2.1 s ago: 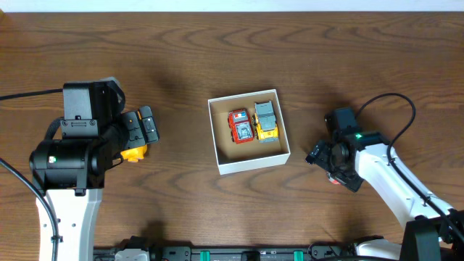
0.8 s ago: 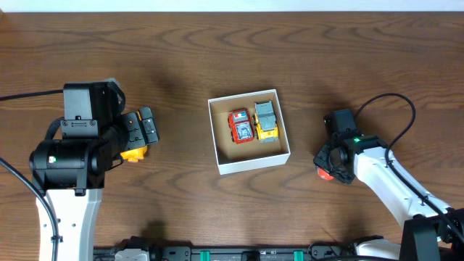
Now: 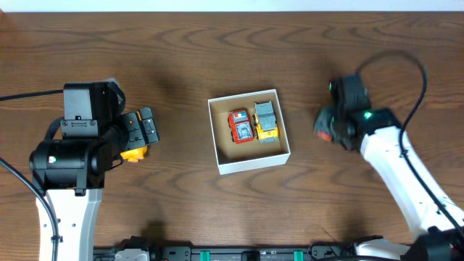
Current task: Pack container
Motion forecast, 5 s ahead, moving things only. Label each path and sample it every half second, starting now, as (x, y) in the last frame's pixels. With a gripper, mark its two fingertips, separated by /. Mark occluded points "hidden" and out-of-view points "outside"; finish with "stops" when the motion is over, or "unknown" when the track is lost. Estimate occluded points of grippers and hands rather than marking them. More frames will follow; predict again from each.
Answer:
white cardboard box: (249, 131) (249, 131) (249, 131) (249, 131) (241, 133) (241, 133) (241, 133) (240, 133) (239, 133) (239, 130) (244, 122)
red ball with face: (326, 131) (257, 82) (221, 114) hidden hidden (215, 130) (216, 132) hidden hidden hidden hidden
robot's right gripper: (322, 118)/(334, 124) (248, 85)/(262, 80) (217, 114)/(227, 108) (216, 120)/(226, 114) (207, 128)/(235, 111) (219, 114)/(230, 108) (221, 129)/(221, 129) (222, 135)/(222, 135) (216, 137)/(216, 137) (212, 127)/(212, 127) (218, 116)/(218, 116)

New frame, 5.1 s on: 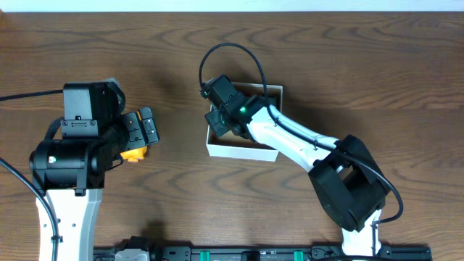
robot's left gripper: (108, 132)/(150, 122) (108, 132)/(150, 122) (105, 132)/(147, 122) (87, 136)/(125, 121) (71, 154)/(107, 141) (77, 164)/(112, 158) (82, 162)/(113, 157) (93, 161)/(111, 157) (97, 160)/(109, 158) stops
robot's right gripper: (219, 116)/(219, 116) (215, 105)/(216, 105) (273, 61)/(312, 63) (332, 44)/(370, 57) (326, 46)/(363, 55) (325, 49)/(362, 57) (324, 51)/(362, 59) (324, 51)/(362, 59) (325, 56)/(363, 63) (325, 60)/(363, 67) (325, 60)/(363, 67)

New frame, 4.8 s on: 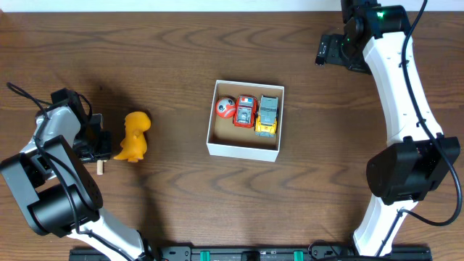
yellow rattle drum with wooden handle: (100, 154) (100, 154) (103, 149) (102, 148) (100, 147) (100, 146) (99, 147) (100, 145) (107, 133) (187, 79) (235, 100)
robot's left gripper: (99, 160)/(106, 158) (99, 160)/(106, 158) (100, 156)/(107, 155) (97, 142)/(98, 142) (78, 140)/(97, 137) (78, 157)/(97, 153) (88, 156)/(100, 153) (95, 155)/(100, 153) (101, 133)/(105, 133) (189, 83)/(193, 84) (228, 120)/(230, 122)

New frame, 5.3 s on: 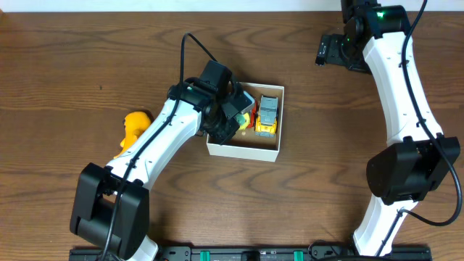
orange toy dinosaur: (134, 137) (134, 137) (134, 137) (134, 136) (135, 136) (141, 135) (191, 128) (240, 122) (242, 126) (243, 125) (241, 131)
yellow rattle drum with wooden handle: (241, 121) (243, 133) (245, 144) (245, 144) (245, 144) (245, 144) (245, 144) (245, 144) (245, 144) (245, 144) hidden
robot's left gripper: (227, 129)/(231, 134) (221, 125)/(235, 141) (127, 98)/(166, 109) (108, 138)/(143, 133) (131, 148)/(139, 147) (139, 134)/(141, 134) (207, 92)/(208, 94) (236, 124)/(237, 126) (231, 130)/(237, 141) (233, 123)/(240, 136) (226, 118)/(241, 145)
robot's right gripper: (325, 60)/(363, 67) (325, 60)/(363, 67) (325, 60)/(363, 67) (330, 59)/(368, 67) (355, 64)/(393, 75) stops

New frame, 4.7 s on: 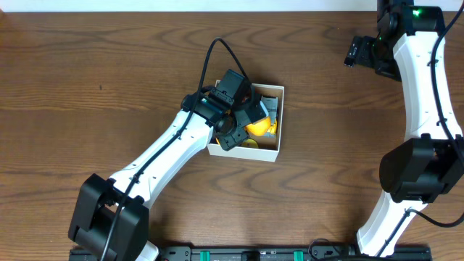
orange toy dinosaur: (243, 127) (239, 135) (237, 138) (236, 138) (239, 139) stops
robot's left gripper: (230, 122)/(239, 139) (225, 116)/(241, 146) (218, 102)/(237, 135) (222, 112)/(231, 127) (226, 132)/(231, 140) (228, 145)/(232, 150) (213, 112)/(234, 142) (131, 89)/(170, 93) (109, 93)/(148, 92) (99, 113)/(142, 110) (105, 155)/(149, 153)
robot's right gripper: (354, 64)/(392, 75) (354, 64)/(392, 75) (354, 63)/(392, 75) (354, 63)/(392, 75) (354, 63)/(392, 75) (354, 63)/(392, 75) (354, 63)/(392, 75) (343, 42)/(381, 50) (336, 38)/(375, 43) (330, 54)/(372, 56) (336, 138)/(380, 141)

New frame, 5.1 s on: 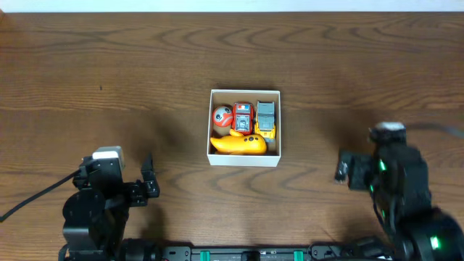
robot's left gripper: (105, 158)/(149, 155) (106, 162)/(150, 159) (106, 162)/(150, 159) (106, 162)/(150, 159) (106, 162)/(150, 159) (106, 162)/(150, 159) (106, 162)/(150, 159) (106, 162)/(150, 159) (108, 179)/(151, 176) (118, 153)/(158, 151) (122, 147)/(162, 147)
robot's right gripper: (340, 149)/(384, 152) (345, 156)/(389, 159) (347, 157)/(391, 161) (353, 160)/(396, 164) (346, 137)/(389, 138) (338, 145)/(380, 144) stops

